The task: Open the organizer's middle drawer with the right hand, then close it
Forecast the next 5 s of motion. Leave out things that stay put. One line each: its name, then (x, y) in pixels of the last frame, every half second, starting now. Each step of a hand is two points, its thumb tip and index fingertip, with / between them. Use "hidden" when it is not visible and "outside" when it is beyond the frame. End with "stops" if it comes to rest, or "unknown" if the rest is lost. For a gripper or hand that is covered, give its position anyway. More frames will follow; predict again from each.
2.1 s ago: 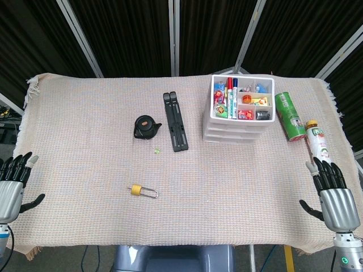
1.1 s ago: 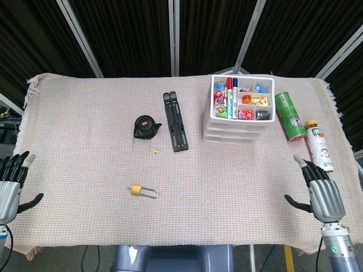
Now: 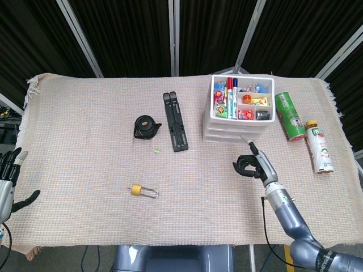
clear plastic drawer: (235, 117) (235, 117) (235, 117) (235, 117) (235, 117) (234, 118) (233, 121) (233, 123) (233, 128) stops
left robot hand: (40, 191)/(27, 151) (40, 190)/(28, 151) (41, 190)/(29, 151) (42, 190)/(32, 151) (43, 191)/(34, 152) (43, 191)/(35, 152) (44, 192)/(37, 152) (45, 192)/(39, 153) (45, 192)/(39, 153) (45, 192)/(38, 153) (43, 193)/(35, 154)
right robot hand: (234, 163)/(242, 137) (229, 156)/(236, 134) (226, 152)/(232, 132) (224, 150)/(230, 131) (223, 148)/(229, 130) (221, 149)/(226, 131) (218, 152)/(222, 135) (218, 154)/(222, 138) (214, 158)/(219, 144) (215, 164)/(222, 144) (228, 165)/(240, 139)

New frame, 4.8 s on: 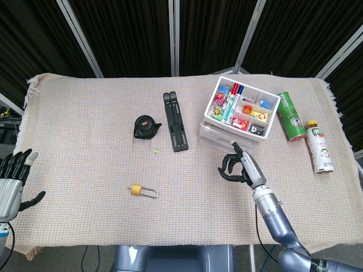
clear plastic drawer: (233, 128) (233, 128) (233, 128) (230, 132) (230, 135) (230, 138) (230, 141) (229, 147) stops
white keychain toy: hidden hidden hidden hidden hidden (215, 131) (215, 134) (213, 141) stops
right robot hand: (219, 168)/(230, 142) (234, 162)/(246, 138) (231, 162)/(240, 140) (228, 162)/(236, 142) (228, 168)/(235, 147) (233, 174)/(240, 154) (235, 180)/(242, 159) (235, 185)/(242, 164) (234, 191)/(241, 170) (231, 193)/(233, 164) (230, 195)/(233, 160)

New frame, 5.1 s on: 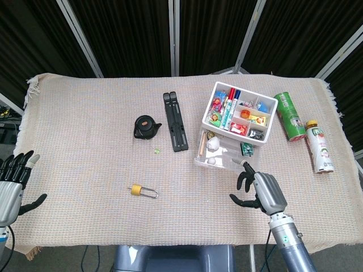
left robot hand: (46, 195)/(39, 155) (41, 193)/(31, 153) (39, 191)/(28, 151) (40, 190)/(29, 150) (42, 190)/(32, 150) (43, 191)/(34, 151) (44, 191)/(36, 151) (46, 191)/(38, 151) (47, 192)/(39, 151) (48, 193)/(41, 152) (49, 193)/(42, 152)
right robot hand: (230, 195)/(233, 160) (227, 170)/(233, 137) (216, 159)/(218, 131) (209, 155)/(208, 130) (211, 155)/(207, 131) (216, 158)/(209, 133) (215, 155)/(209, 131) (213, 154)/(209, 132) (212, 148)/(208, 132) (215, 146)/(210, 132) (214, 147)/(210, 134)

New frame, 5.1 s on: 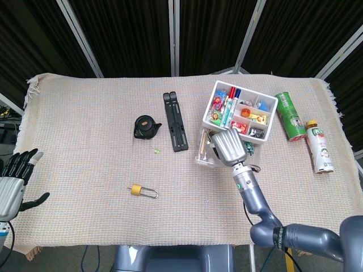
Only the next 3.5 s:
white keychain toy: (214, 142) (215, 144) (234, 143) (264, 140) (300, 143) (309, 155) (293, 170) (278, 172)
right robot hand: (214, 147)/(209, 135) (214, 149)/(209, 137) (232, 148)/(228, 137) (261, 145)/(259, 136) (297, 147)/(296, 139) (307, 160)/(307, 152) (296, 174)/(298, 163) (294, 176)/(296, 156)

